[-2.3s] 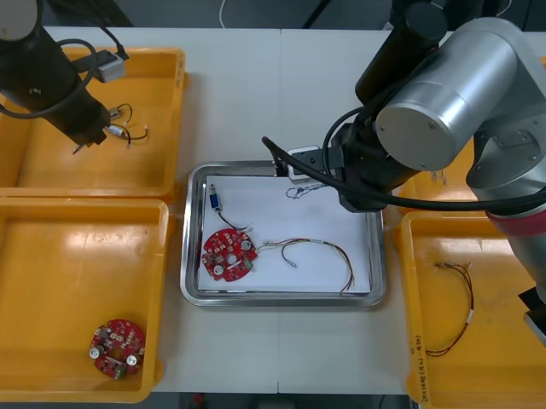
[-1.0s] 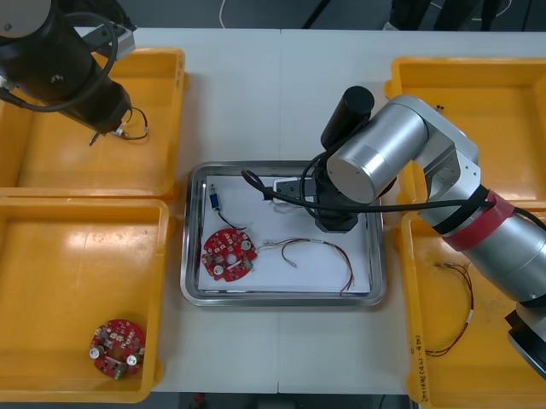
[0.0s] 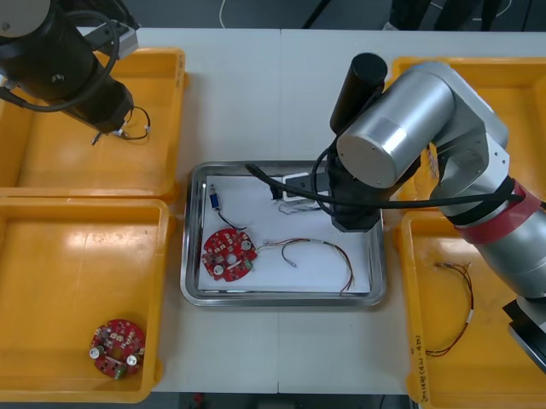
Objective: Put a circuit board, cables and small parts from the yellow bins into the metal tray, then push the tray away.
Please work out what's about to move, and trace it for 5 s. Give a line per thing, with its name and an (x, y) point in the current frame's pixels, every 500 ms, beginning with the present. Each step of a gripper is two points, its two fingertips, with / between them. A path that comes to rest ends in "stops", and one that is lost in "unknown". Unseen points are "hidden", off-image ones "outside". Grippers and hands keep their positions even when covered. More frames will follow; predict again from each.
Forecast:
small blue solenoid with black lead: (113, 124) (138, 125) (164, 127) (206, 165) (243, 182) (245, 188) (247, 194) (249, 199) stops
robot's left gripper: (118, 127)/(109, 122) (125, 127)/(116, 123) (167, 131)/(157, 130) (211, 168)/(201, 166) (247, 190)/(238, 189) (251, 202)/(242, 201) (249, 204)/(241, 203) (258, 205)/(232, 202) (257, 193)/(231, 191) (224, 171)/(194, 171) (159, 149)/(128, 154)
robot's right gripper: (339, 223)/(336, 196) (363, 158)/(369, 126) (419, 147)/(440, 121) (482, 171)/(513, 159) (532, 214)/outside (530, 239)/outside (533, 241)/outside (534, 241)/outside (531, 241)/outside (484, 223)/(513, 216) (397, 220)/(419, 201)

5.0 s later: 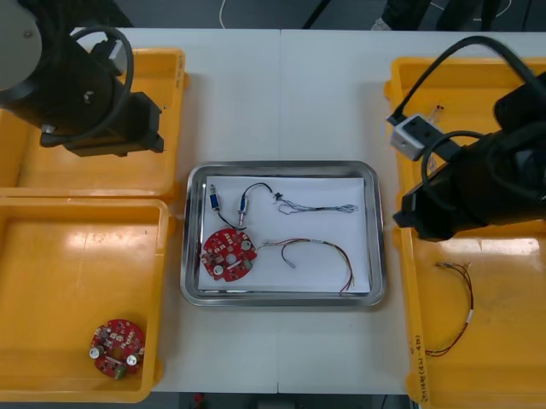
metal tray lined with white paper: (283, 233) (283, 233) (283, 233) (283, 233) (283, 233) (283, 233) (283, 233) (283, 232) (283, 224) (284, 209) (285, 190)
round red circuit board: (229, 255) (229, 255) (229, 255) (229, 255) (229, 255) (229, 255) (229, 255) (229, 253) (229, 248) (231, 235) (233, 214)
black and white wire bundle: (314, 205) (314, 205) (314, 205) (314, 205) (314, 205) (314, 205) (314, 205) (314, 204) (313, 199) (313, 186) (314, 167)
red, black and yellow cable: (313, 254) (313, 254) (313, 254) (313, 254) (313, 254) (313, 254) (313, 254) (313, 253) (313, 246) (313, 231) (314, 210)
small blue solenoid with black lead: (219, 207) (219, 207) (219, 207) (219, 207) (219, 207) (219, 207) (219, 207) (219, 206) (219, 201) (220, 189) (223, 170)
small blue solenoid with black lead: (249, 199) (249, 199) (249, 199) (249, 199) (249, 199) (249, 199) (249, 199) (249, 198) (249, 194) (250, 182) (251, 163)
robot's left gripper: (159, 149)/(128, 154) (97, 165)/(65, 169) (64, 182)/(32, 188) (51, 185)/(18, 191) (45, 196)/(12, 203) stops
robot's right gripper: (397, 220)/(419, 201) (335, 247)/(350, 219) (316, 270)/(317, 238) (292, 296)/(291, 266) (287, 309)/(285, 279) (288, 322)/(287, 292) (285, 314)/(284, 284) (282, 311)/(282, 288) (284, 299)/(284, 290) (286, 283)/(286, 275) (290, 260)/(289, 252)

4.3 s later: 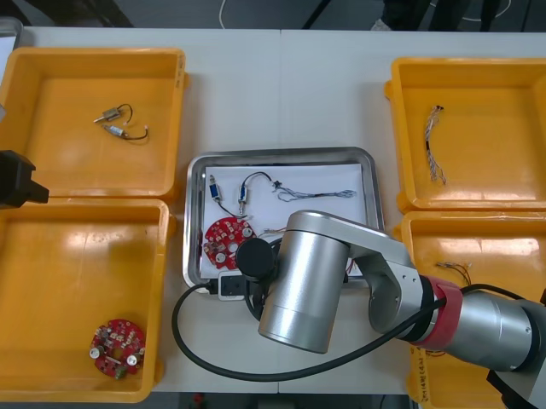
metal tray lined with white paper: (283, 217) (285, 198) (286, 178) (288, 157) (290, 134) (286, 118) (284, 105) (283, 93) (283, 85) stops
round red circuit board: (230, 243) (232, 222) (235, 202) (237, 179) (240, 153) (236, 137) (236, 125) (235, 112) (235, 104) stops
black and white wire bundle: (313, 193) (314, 175) (315, 156) (316, 136) (319, 115) (315, 100) (313, 88) (312, 77) (311, 69) stops
red, black and yellow cable: (313, 239) (314, 218) (315, 198) (316, 175) (317, 153) (312, 137) (311, 124) (309, 112) (309, 104) stops
small blue solenoid with black lead: (219, 197) (222, 178) (224, 159) (227, 139) (232, 116) (229, 100) (228, 88) (227, 76) (228, 68) stops
small blue solenoid with black lead: (249, 189) (251, 171) (252, 152) (254, 133) (259, 110) (257, 95) (255, 83) (254, 71) (254, 63) stops
robot's right gripper: (285, 290)/(285, 282) (289, 271)/(289, 263) (290, 245)/(290, 238) (290, 219)/(290, 212) (291, 195)/(291, 188) (284, 176)/(284, 170) (280, 162)/(281, 156) (280, 148)/(280, 142) (280, 137)/(280, 131) (285, 148)/(285, 122) (284, 152)/(287, 123)

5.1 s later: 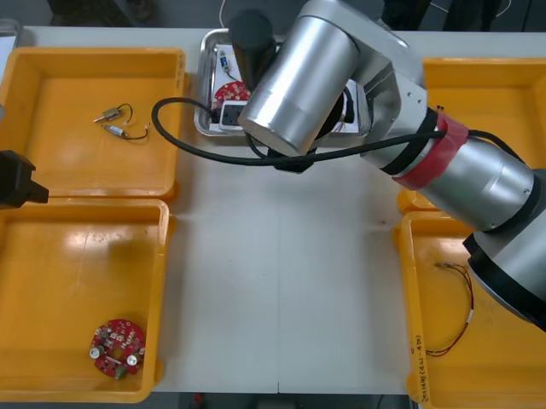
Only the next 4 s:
robot's right gripper: (290, 156)/(295, 127) (333, 147)/(354, 122) (408, 150)/(437, 133) (480, 175)/(512, 166) (529, 211)/outside (531, 239)/outside (542, 242)/outside (543, 247)/outside (543, 248)/outside

